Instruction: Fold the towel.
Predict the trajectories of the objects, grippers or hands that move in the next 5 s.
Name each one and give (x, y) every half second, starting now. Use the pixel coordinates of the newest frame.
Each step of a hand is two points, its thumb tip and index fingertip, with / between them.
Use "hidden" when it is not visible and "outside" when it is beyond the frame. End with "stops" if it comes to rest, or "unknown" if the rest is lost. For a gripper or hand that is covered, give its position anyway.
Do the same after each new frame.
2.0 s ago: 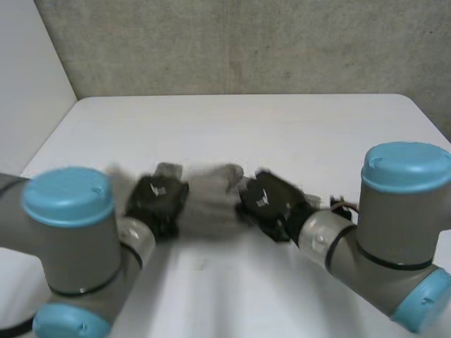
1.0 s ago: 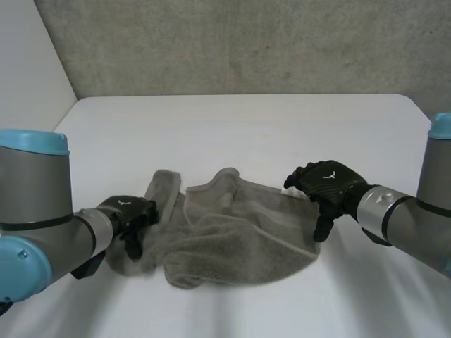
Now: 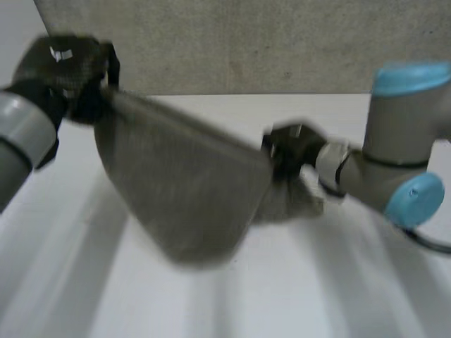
grey towel: (195, 176) (218, 79) (234, 175) (239, 176) (239, 175) (237, 178) (235, 189) (232, 199) (230, 206) stops
left hand: (104, 108)/(113, 88) (93, 69)/(102, 55) (128, 193)/(140, 173) (106, 185)/(116, 166) (109, 188)/(120, 168) (116, 209)/(133, 176) (123, 248)/(150, 195) (117, 272)/(145, 218) (112, 292)/(139, 239) (109, 293)/(132, 247) (112, 273)/(126, 248)
right hand: (279, 175)/(266, 154) (299, 113)/(282, 95) (319, 200)/(301, 178) (350, 226)/(328, 188) (345, 210)/(332, 187) (355, 199)/(346, 184) (371, 211)/(360, 196) (375, 213)/(365, 198) (378, 216)/(368, 201) (377, 217)/(367, 203) (376, 218)/(366, 204)

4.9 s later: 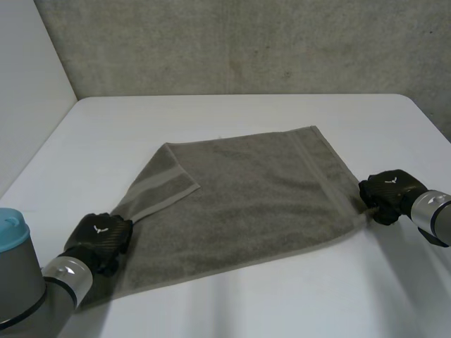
grey towel: (230, 206) (230, 206) (230, 206) (230, 206) (230, 206) (230, 206) (230, 206) (230, 206) (236, 201) (242, 189) (239, 187)
left hand: (113, 270)/(126, 248) (109, 282)/(127, 248) (106, 293)/(127, 248) (104, 293)/(126, 242) (105, 280)/(124, 229) (105, 276)/(125, 224) (105, 284)/(127, 226) (104, 292)/(128, 228) (104, 265)/(119, 229) (91, 244)/(106, 217) (72, 154)/(85, 134)
right hand: (376, 218)/(366, 204) (376, 219)/(366, 205) (376, 220)/(366, 206) (375, 221)/(366, 207) (375, 222)/(365, 208) (375, 223)/(365, 209) (375, 223)/(365, 209) (374, 224)/(364, 210) (374, 224)/(364, 210) (384, 215)/(374, 201) (428, 147)/(412, 130)

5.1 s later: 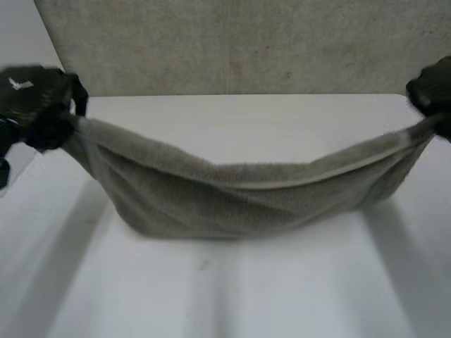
grey towel: (238, 187) (235, 156) (231, 125) (243, 201) (248, 203) (242, 191) (242, 191) (248, 193) (262, 196) (267, 199) (255, 202)
left hand: (68, 132)/(81, 115) (94, 142)/(105, 124) (120, 151)/(129, 134) (94, 232)/(106, 218) (111, 177)/(125, 163) (118, 167)/(133, 137) (114, 165)/(133, 110) (115, 167)/(128, 105) (115, 168)/(128, 105) (129, 165)/(143, 99) (165, 156)/(181, 85)
right hand: (438, 131)/(421, 113) (392, 140)/(378, 122) (346, 150)/(334, 132) (412, 255)/(387, 237) (397, 196)/(381, 180) (372, 164)/(359, 135) (378, 184)/(363, 141) (364, 214)/(346, 180) (314, 172)/(293, 141) (297, 168)/(274, 139) (327, 223)/(307, 190)

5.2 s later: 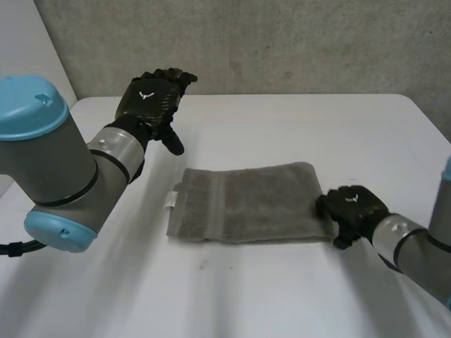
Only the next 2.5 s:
grey towel: (250, 204) (245, 204) (240, 205) (235, 206) (221, 207) (220, 206)
left hand: (180, 152)/(196, 79) (173, 146)/(187, 70) (167, 141)/(178, 61) (161, 135)/(168, 51) (163, 146)/(169, 73) (195, 232)/(203, 175)
right hand: (339, 245)/(320, 211) (321, 226)/(304, 195) (303, 207)/(289, 180) (285, 188)/(273, 165) (220, 219)/(191, 156) (256, 230)/(237, 176)

